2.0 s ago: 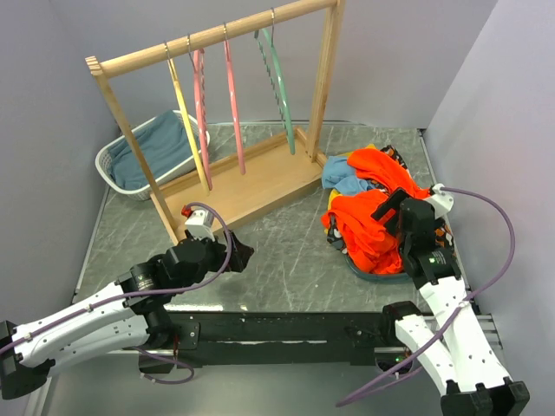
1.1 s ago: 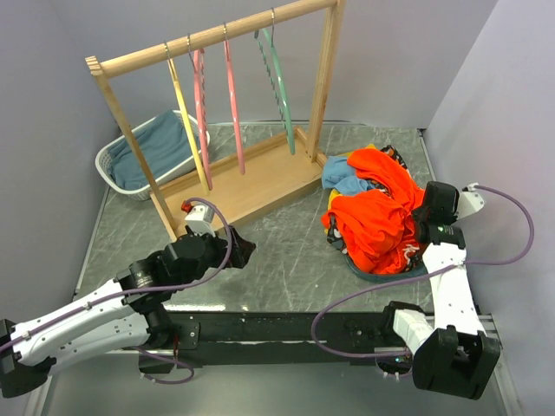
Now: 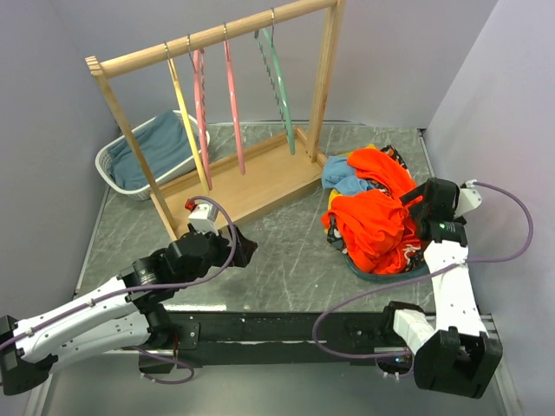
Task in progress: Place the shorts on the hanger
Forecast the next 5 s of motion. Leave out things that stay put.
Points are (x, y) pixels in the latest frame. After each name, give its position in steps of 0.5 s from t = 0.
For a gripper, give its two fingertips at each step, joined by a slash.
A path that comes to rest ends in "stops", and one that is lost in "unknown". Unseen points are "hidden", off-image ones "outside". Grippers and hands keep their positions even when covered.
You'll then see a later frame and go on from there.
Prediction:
orange shorts: (376, 212) (376, 212) (385, 210) (376, 204) (354, 222) (349, 223) (349, 223) (350, 222) (349, 212) (347, 205) (338, 203)
robot's left gripper: (229, 241)/(255, 244) (230, 238)/(256, 241) (231, 237)/(257, 240) (236, 229)/(262, 234) (246, 227)/(268, 234) (274, 233)/(294, 244) (290, 227)/(312, 236) (308, 221)/(308, 221) (305, 203)/(305, 203) (304, 206)/(304, 206) (294, 206)/(294, 206)
robot's right gripper: (411, 199)/(427, 224) (422, 215)/(424, 219) (441, 188)/(441, 188) (410, 140)/(410, 141) (305, 204)/(305, 204) (295, 208)/(296, 208) (295, 208)/(296, 208) (299, 204)/(318, 206) (327, 240)/(348, 241) (316, 255)/(344, 254) (349, 237)/(349, 237)

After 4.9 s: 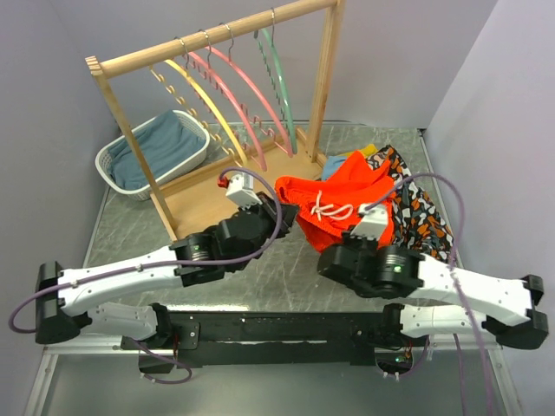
orange shorts: (342, 202) (314, 208) (260, 219) (264, 257) (262, 261) (260, 261) stops
robot's left gripper: (296, 206)/(296, 206) (274, 210)/(274, 210) (231, 200)/(231, 200) (243, 253)/(245, 253) (234, 256)/(247, 252) (230, 241)/(245, 235) (234, 238)/(245, 235) (225, 234)/(225, 234) (230, 238)/(230, 238) stops
robot's right gripper: (346, 243)/(346, 243) (356, 183)/(356, 183) (318, 159)/(318, 159) (313, 233)/(313, 233) (316, 224)/(316, 224) (317, 223)/(317, 223) (318, 222)/(318, 222) (315, 220)/(325, 220) (321, 158)/(345, 156) (296, 95)/(323, 87) (292, 98)/(305, 93)

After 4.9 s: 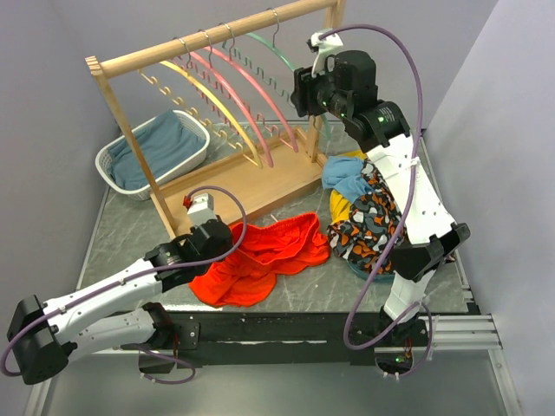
green hanger: (283, 79) (286, 75) (290, 75) (308, 85) (346, 154) (326, 230) (313, 251) (295, 252) (284, 251) (280, 249) (278, 248)
robot's left gripper: (231, 236)/(231, 236) (230, 234)/(230, 234) (230, 232)/(230, 232) (229, 231)/(229, 231) (226, 231)/(226, 231) (221, 230)/(221, 230) (221, 228)/(221, 228) (234, 225)/(234, 225) (238, 227)/(243, 227) (235, 232)/(248, 236) (249, 230)/(265, 235)
robot's right gripper: (291, 98)/(307, 91) (298, 96)/(300, 95) (305, 88)/(308, 87) (324, 111)/(326, 110) (367, 166)/(369, 166) (345, 256)/(347, 256) (343, 267)/(345, 265) (321, 269)/(322, 267) (299, 266)/(300, 264) (295, 266)/(296, 265) (293, 266)/(295, 265)

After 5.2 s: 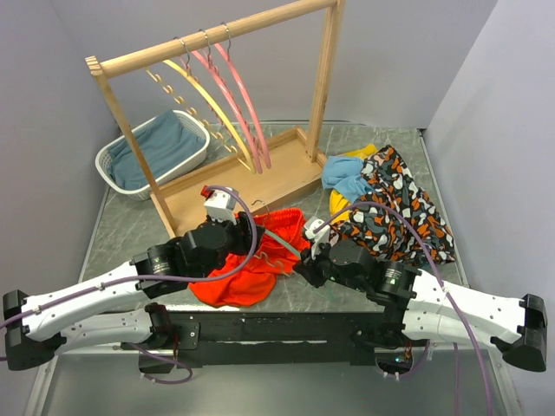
green hanger: (277, 248) (275, 247) (273, 246) (271, 244) (268, 243) (266, 239) (264, 232) (264, 227) (264, 226) (260, 224) (257, 224)
robot's left gripper: (247, 225)/(263, 228) (254, 220)/(267, 222) (262, 221)/(262, 221) (256, 219)/(256, 219) (253, 218)/(253, 218) (249, 215)/(249, 215) (236, 206)/(236, 206) (235, 203)/(235, 203) (236, 202)/(236, 202) (232, 200)/(232, 200) (225, 199)/(225, 199)
robot's right gripper: (293, 267)/(294, 265) (291, 267)/(292, 265) (289, 264)/(291, 262) (291, 235)/(311, 225) (300, 217)/(316, 217) (293, 221)/(302, 221) (314, 215)/(314, 215) (323, 231)/(323, 231) (325, 236)/(325, 236) (324, 238)/(324, 238) (329, 236)/(329, 236)

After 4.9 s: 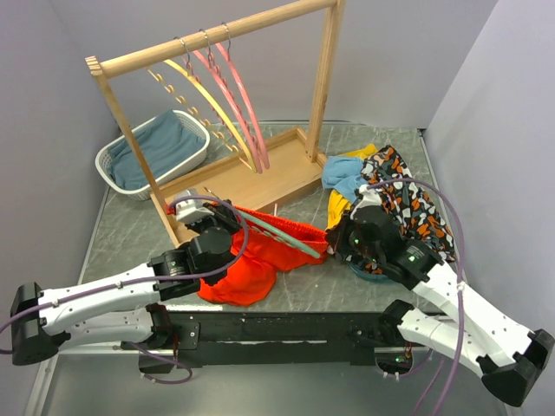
green hanger: (254, 224) (266, 224) (268, 229) (268, 223) (268, 222) (266, 224) (260, 228) (256, 233) (256, 237) stops
robot's left gripper: (226, 200)/(226, 200) (235, 194)/(235, 194) (237, 202)/(237, 202) (237, 193)/(237, 193) (236, 193)/(236, 193) (236, 194)/(236, 194) (236, 206)/(236, 206) (243, 212)/(243, 212) (245, 209)/(245, 209) stops
robot's right gripper: (328, 237)/(328, 237) (329, 244)/(329, 244) (333, 244)/(333, 244) (332, 247)/(332, 247) (335, 241)/(335, 241) (327, 235)/(327, 235) (306, 229)/(306, 229) (293, 235)/(293, 235) (289, 240)/(305, 229) (290, 262)/(308, 241) (287, 262)/(295, 251)

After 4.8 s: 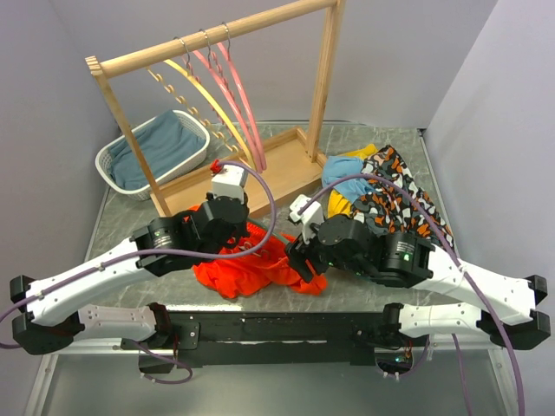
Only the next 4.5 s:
orange shorts: (252, 256) (256, 260) (260, 252) (280, 209) (299, 162) (301, 136) (300, 132) stops
green hanger: (256, 237) (261, 241) (273, 229) (295, 168) (306, 103) (306, 71) (305, 66) stops
robot's left gripper: (247, 209)/(247, 209) (248, 208)/(255, 210) (233, 204)/(260, 212) (234, 210)/(260, 220) (237, 212)/(262, 222) (238, 216)/(262, 225) (238, 216)/(263, 225) (239, 218)/(265, 228) (242, 226)/(271, 233) unknown
robot's right gripper: (288, 262)/(304, 242) (289, 260)/(292, 257) (300, 261)/(303, 259) (318, 192)/(323, 191) (324, 123)/(329, 122) (325, 94)/(330, 93) (321, 84)/(327, 82) (310, 88)/(338, 84) (333, 172)/(362, 172) unknown

